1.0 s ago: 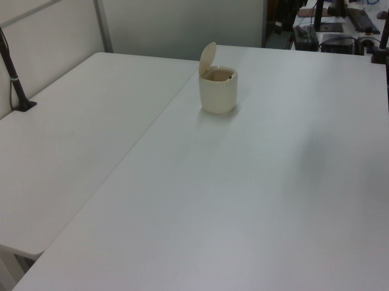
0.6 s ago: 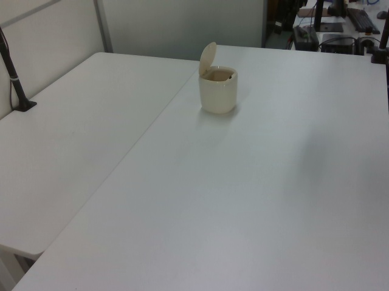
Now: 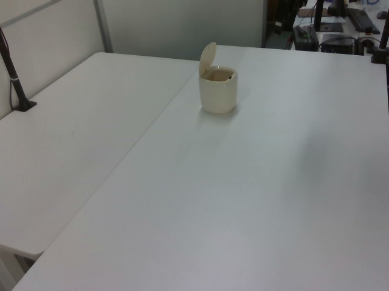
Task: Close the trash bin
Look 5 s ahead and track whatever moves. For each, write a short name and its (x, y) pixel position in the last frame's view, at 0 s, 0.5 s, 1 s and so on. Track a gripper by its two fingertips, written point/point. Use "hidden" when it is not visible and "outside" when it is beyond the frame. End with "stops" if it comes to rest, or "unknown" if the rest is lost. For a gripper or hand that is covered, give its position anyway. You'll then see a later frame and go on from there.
cream trash bin lid: (207, 59) (207, 59) (207, 59) (207, 59) (207, 59) (207, 59) (207, 59) (208, 59) (209, 59) (212, 64) (216, 71)
gripper: (290, 24)/(278, 33) (290, 24)/(278, 33) (287, 28)/(276, 37) (255, 25)/(244, 32) (220, 13)/(217, 13) (205, 21)/(205, 21) (204, 33)/(204, 33) (205, 45)/(205, 45) (207, 45)/(207, 45) (212, 53)/(212, 53) (217, 69)/(217, 69)

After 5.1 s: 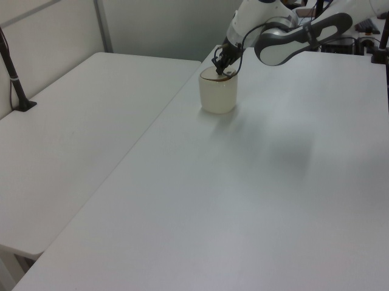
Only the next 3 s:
gripper: (218, 72)/(218, 72) (220, 76)/(220, 76) (223, 73)/(223, 73) (244, 50)/(240, 51) (284, 34)/(265, 43) (297, 31)/(282, 41) (293, 31)/(280, 40)

